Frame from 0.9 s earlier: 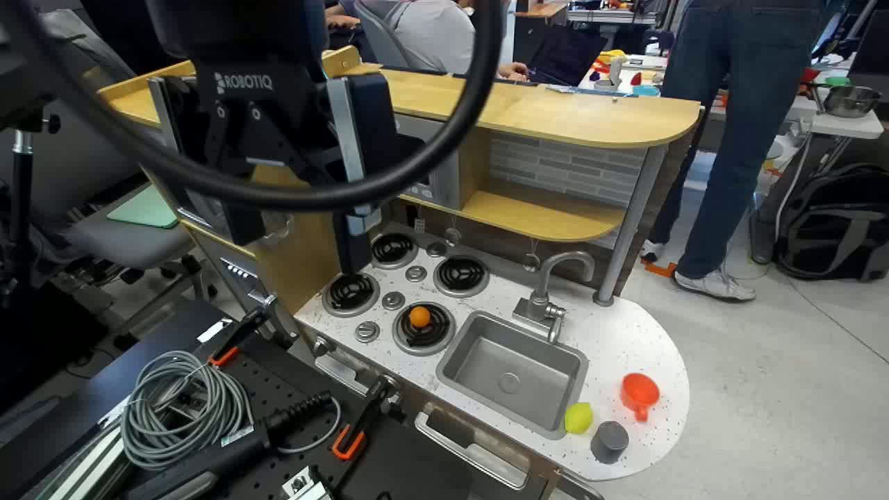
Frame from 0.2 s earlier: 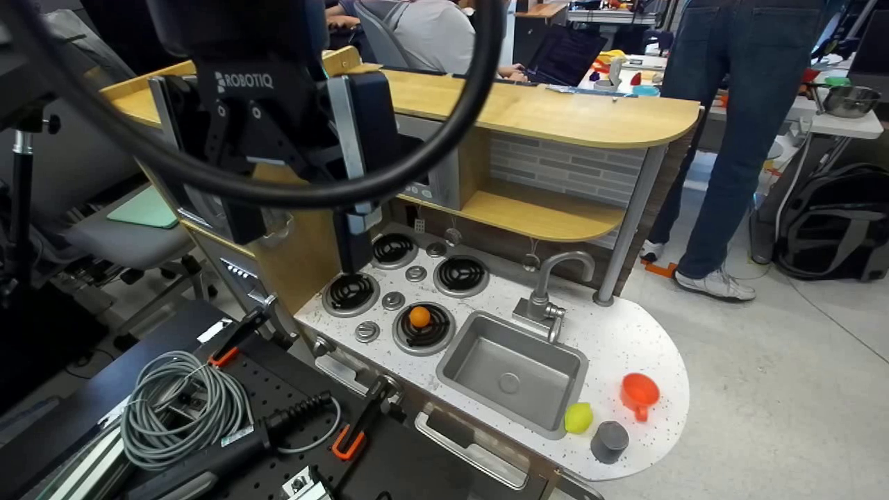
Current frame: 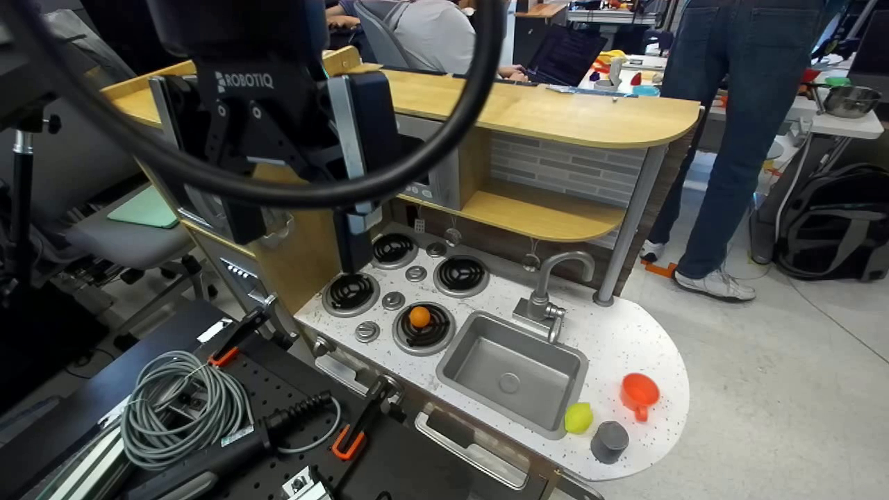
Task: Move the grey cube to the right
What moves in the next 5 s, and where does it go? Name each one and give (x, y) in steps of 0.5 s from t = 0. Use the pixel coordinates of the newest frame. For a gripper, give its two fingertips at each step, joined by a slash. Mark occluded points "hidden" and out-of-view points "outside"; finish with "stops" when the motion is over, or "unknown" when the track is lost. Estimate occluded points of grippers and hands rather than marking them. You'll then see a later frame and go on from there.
gripper: (360, 266)/(260, 242) (360, 266)/(260, 242) (360, 267)/(260, 243) (414, 277)/(315, 252) (512, 363)/(421, 325) (557, 435)/(484, 393) (595, 471)/(530, 431) (654, 493)/(587, 451) (662, 470)/(599, 432) (657, 457)/(596, 421) (644, 460)/(591, 427)

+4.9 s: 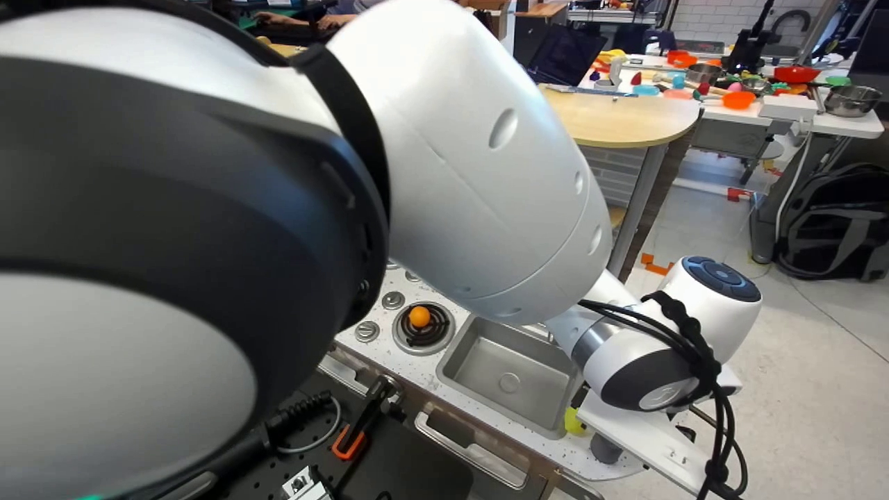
grey cylindrical block: (608, 442) (619, 444) (635, 439) (643, 425) (644, 436) (645, 449) (647, 453) (640, 446) (633, 439) (628, 433) (628, 433)
gripper: (646, 463)/(589, 427) (639, 448)/(609, 430) (651, 438)/(632, 427) (662, 423)/(645, 412) (666, 418)/(649, 406) (663, 452)/(647, 438) (667, 455)/(650, 441) (650, 433)/(636, 420) (666, 438)/(630, 404) (727, 405)/(662, 360) (763, 365)/(679, 331)

